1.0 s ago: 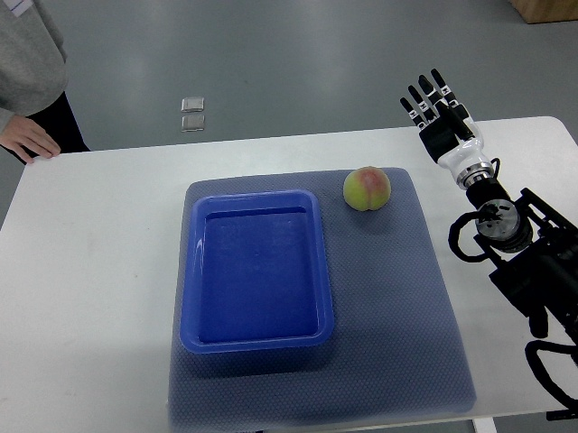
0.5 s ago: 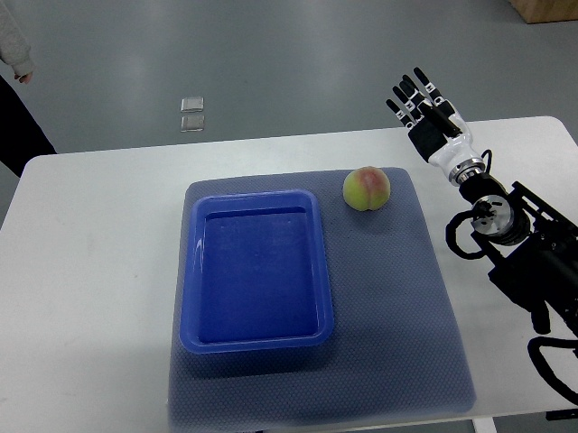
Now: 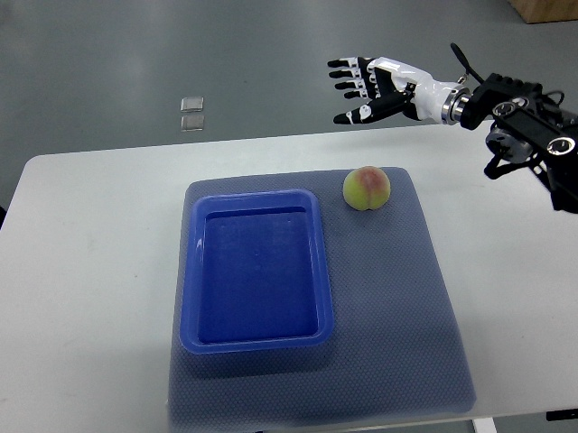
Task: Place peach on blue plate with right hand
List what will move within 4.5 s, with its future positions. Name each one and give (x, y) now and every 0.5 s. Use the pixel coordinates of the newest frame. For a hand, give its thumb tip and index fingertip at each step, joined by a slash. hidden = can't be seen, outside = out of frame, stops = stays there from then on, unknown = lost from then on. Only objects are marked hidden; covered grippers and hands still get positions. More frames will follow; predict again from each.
yellow-red peach: (367, 189) (367, 189) (367, 189) (366, 188) (360, 184) (369, 83) (307, 89) (212, 227) (243, 246) (258, 254)
right black-and-white robot hand: (335, 119)/(329, 64) (368, 165)/(334, 123) (372, 197)/(342, 155) (372, 208)/(347, 168) (360, 203)/(344, 167) (376, 108)/(343, 72) (316, 118)/(276, 78) (222, 250)/(186, 215) (256, 264)/(215, 227) (258, 257)/(214, 213)

